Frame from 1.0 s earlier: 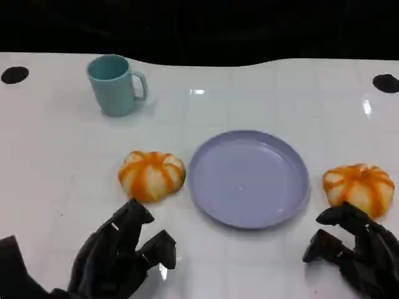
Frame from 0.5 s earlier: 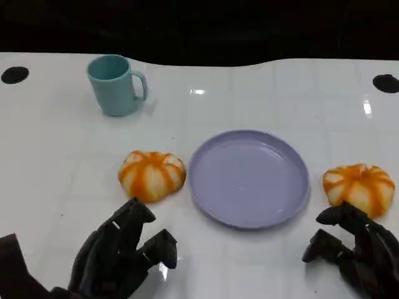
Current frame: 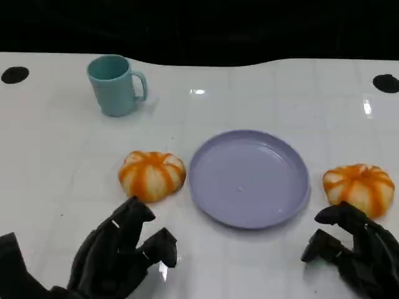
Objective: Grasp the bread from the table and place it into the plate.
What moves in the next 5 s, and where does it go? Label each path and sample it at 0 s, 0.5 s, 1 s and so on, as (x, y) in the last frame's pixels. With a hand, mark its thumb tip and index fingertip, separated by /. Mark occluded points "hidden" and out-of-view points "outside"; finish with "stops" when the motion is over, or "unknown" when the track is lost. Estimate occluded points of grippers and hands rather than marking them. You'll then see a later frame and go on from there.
orange striped bread roll: (152, 176) (152, 176) (152, 176) (152, 176) (152, 176) (152, 176) (152, 176) (152, 176) (155, 175) (160, 171) (165, 151)
left robot hand: (172, 265)/(154, 217) (176, 197)/(161, 152) (162, 196)/(161, 135) (149, 192)/(164, 116) (146, 190)/(169, 113) (148, 190)/(171, 122) (149, 196)/(169, 136) (147, 207)/(163, 153) (152, 202)/(166, 151) (158, 191)/(168, 154) (164, 174)/(169, 135)

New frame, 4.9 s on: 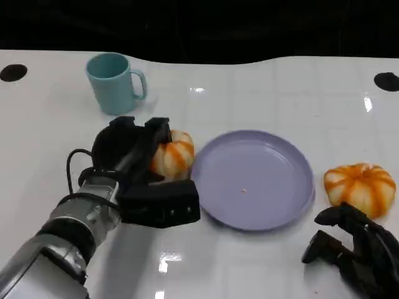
orange striped bread roll: (164, 155) (169, 133) (197, 127) (239, 144) (260, 158) (245, 180) (239, 188) stops
left robot hand: (163, 178)/(169, 139) (170, 158)/(171, 118) (194, 153)/(199, 112) (228, 169)/(243, 128) (244, 179)/(266, 142) (238, 178)/(269, 131) (246, 161)/(268, 109) (241, 166)/(250, 114) (225, 188)/(222, 137) (210, 209)/(194, 159) (185, 235)/(168, 188)

